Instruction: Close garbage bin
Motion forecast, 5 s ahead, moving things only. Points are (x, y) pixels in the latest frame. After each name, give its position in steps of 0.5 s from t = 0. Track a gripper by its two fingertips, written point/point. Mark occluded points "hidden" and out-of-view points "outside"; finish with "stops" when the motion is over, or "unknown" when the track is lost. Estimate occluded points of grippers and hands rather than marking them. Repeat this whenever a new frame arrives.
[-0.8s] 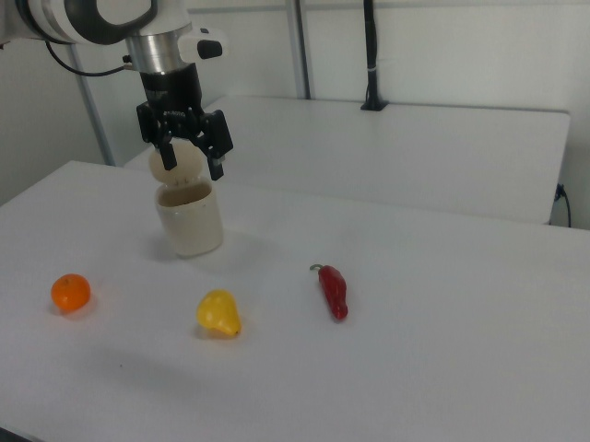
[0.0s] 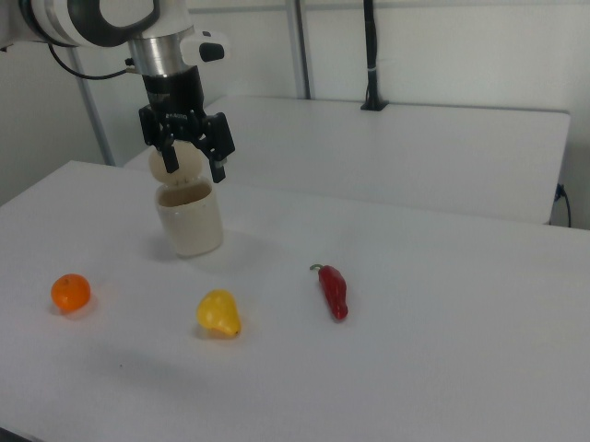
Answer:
gripper: (219, 179)/(177, 171) (219, 179)/(177, 171) (208, 184)/(190, 181) (199, 184)/(199, 184) (205, 177)/(204, 177) (207, 120)/(207, 120) (195, 106)/(195, 106) (168, 116)/(168, 116) (170, 138)/(170, 138) (168, 145)/(167, 146) (170, 159)/(169, 159)

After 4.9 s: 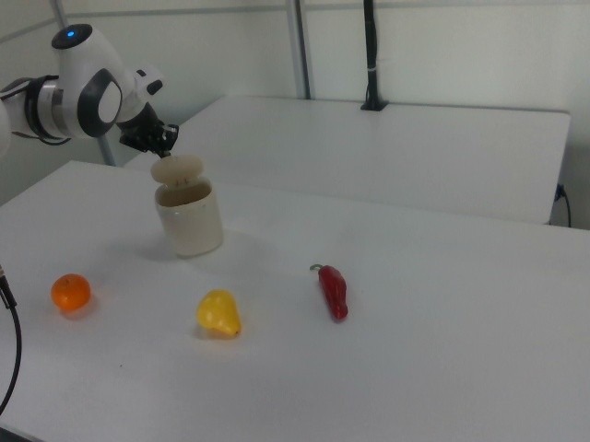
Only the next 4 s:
cream garbage bin lid: (177, 169) (180, 180) (182, 185) (183, 188) stops
gripper: (168, 157)/(167, 157) (180, 171)/(180, 171) (186, 192)/(186, 192) (187, 195)/(187, 195) (184, 196)/(184, 196) (174, 170)/(174, 170) (181, 172)/(181, 172) (200, 183)/(190, 181) (219, 181)/(181, 173)

